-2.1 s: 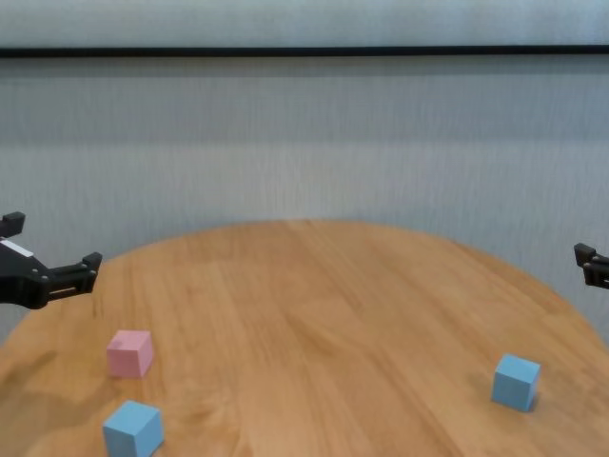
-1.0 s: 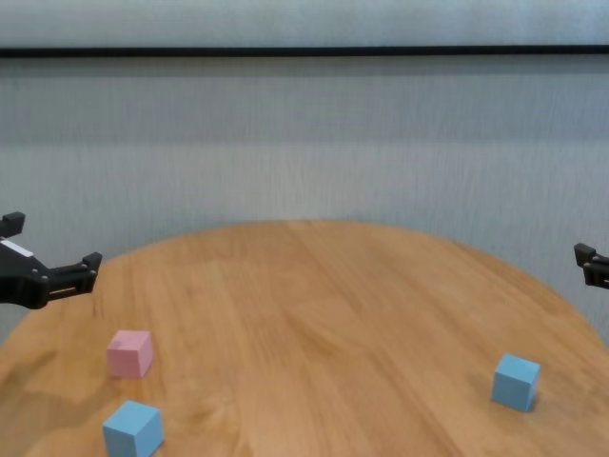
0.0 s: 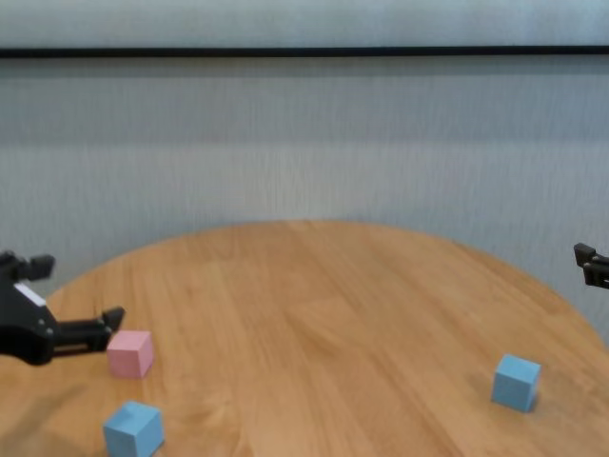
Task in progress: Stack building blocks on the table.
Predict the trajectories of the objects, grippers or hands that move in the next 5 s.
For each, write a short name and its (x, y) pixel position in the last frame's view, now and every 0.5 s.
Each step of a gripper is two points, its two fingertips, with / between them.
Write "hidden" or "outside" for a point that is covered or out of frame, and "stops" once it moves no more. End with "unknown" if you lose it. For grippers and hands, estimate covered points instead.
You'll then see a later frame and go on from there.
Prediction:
robot's left gripper: (54, 257)/(120, 299) (84, 310)/(150, 345) (89, 368)/(154, 407) (83, 386)/(151, 419) (92, 386)/(159, 422) (95, 389)/(162, 425) (97, 390)/(163, 423) (101, 394)/(166, 427) (102, 397)/(165, 431) (108, 400)/(160, 428) (117, 404)/(151, 422)

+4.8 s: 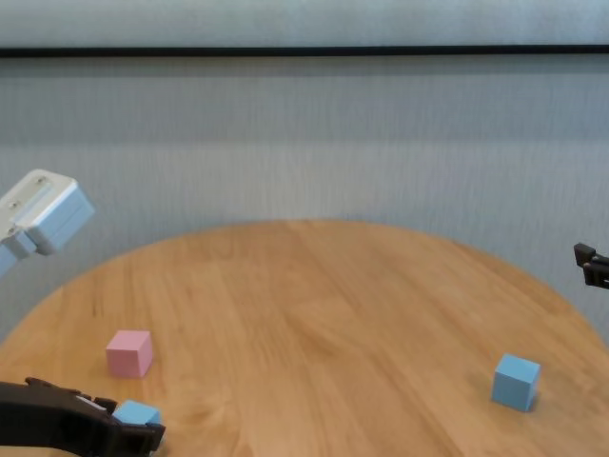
light blue cube: (133, 431) (131, 426) (160, 405) (226, 394) (291, 383) (293, 391) (295, 397) stops
robot's left gripper: (114, 402)/(154, 424) (127, 401)/(153, 416) (169, 370)/(193, 387) (234, 348)/(256, 366) (279, 360)/(301, 379) (287, 365)/(311, 385) (280, 358)/(316, 386) (258, 325)/(313, 365) (135, 215)/(208, 247) (23, 170)/(110, 197) (36, 178)/(122, 204)
robot's right gripper: (573, 249)/outside (573, 249)/outside (573, 249)/outside (573, 249)/outside (573, 249)/outside (573, 249)/outside (573, 249)/outside (573, 249)/outside (573, 249)/outside (549, 281)/outside (500, 353)/(559, 314)

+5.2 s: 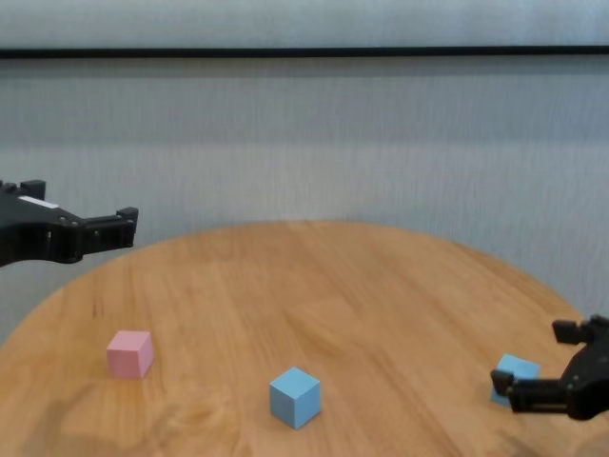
light blue cube: (516, 383) (516, 383) (516, 383) (516, 383) (516, 383) (515, 382) (513, 380) (498, 364) (430, 310) (359, 335) (324, 350)
robot's right gripper: (489, 373)/(546, 332) (486, 391)/(540, 348) (490, 396)/(542, 354) (484, 399)/(535, 359) (482, 400)/(533, 361) (486, 395)/(527, 363) (494, 388)/(520, 369) (475, 355)/(496, 340) (399, 326)/(420, 309) (337, 353)/(358, 332) (307, 364)/(328, 343)

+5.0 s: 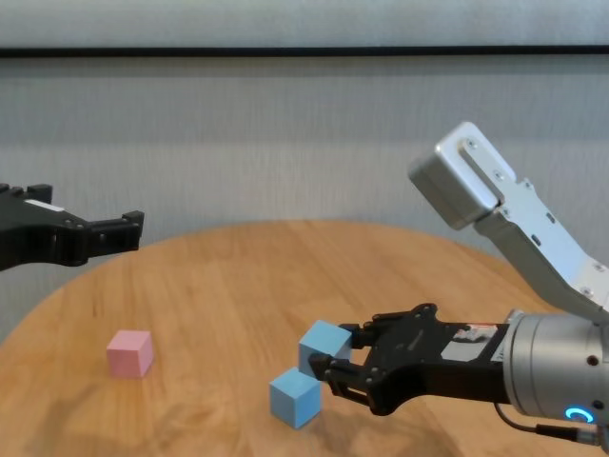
light blue cube: (324, 350) (309, 359) (311, 361) (307, 361) (304, 364) (301, 366) stops
robot's right gripper: (307, 364)/(328, 343) (294, 366)/(316, 348) (293, 366)/(316, 349) (290, 368)/(312, 351) (286, 371)/(308, 354) (283, 371)/(305, 355) (281, 371)/(303, 355) (278, 373)/(304, 353) (269, 378)/(311, 347) (262, 338)/(320, 299) (331, 226)/(397, 189)

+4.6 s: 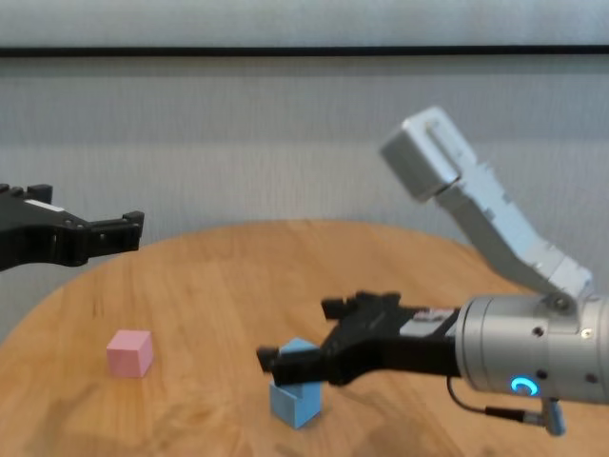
robot's left gripper: (46, 184)/(130, 210) (46, 184)/(130, 210) (45, 184)/(130, 210) (40, 201)/(125, 229) (20, 219)/(104, 249) (8, 239)/(90, 269) (12, 270)/(89, 301) (46, 284)/(117, 317) (81, 297)/(150, 325) (88, 312)/(157, 336) (95, 318)/(163, 339)
robot's right gripper: (267, 318)/(328, 279) (350, 209)/(416, 172) (396, 182)/(464, 143) (391, 184)/(459, 146) (388, 185)/(456, 148) stops

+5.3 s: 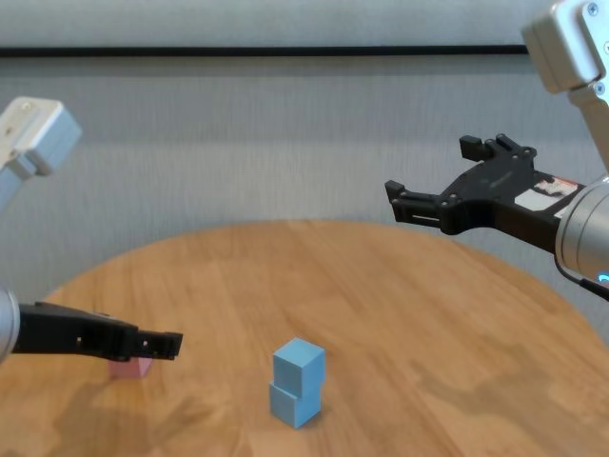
pink cube: (129, 354) (129, 354) (129, 354) (129, 354) (129, 354) (129, 354) (129, 354) (129, 352) (131, 346) (162, 329) (212, 305)
robot's left gripper: (94, 320)/(162, 340) (88, 324)/(155, 345) (90, 325)/(156, 344) (94, 324)/(159, 342) (97, 327)/(161, 346) (96, 329)/(158, 348) (103, 330)/(152, 345) (111, 332)/(142, 342) (118, 324)/(143, 333) (149, 292)/(173, 304) (209, 262)/(231, 278)

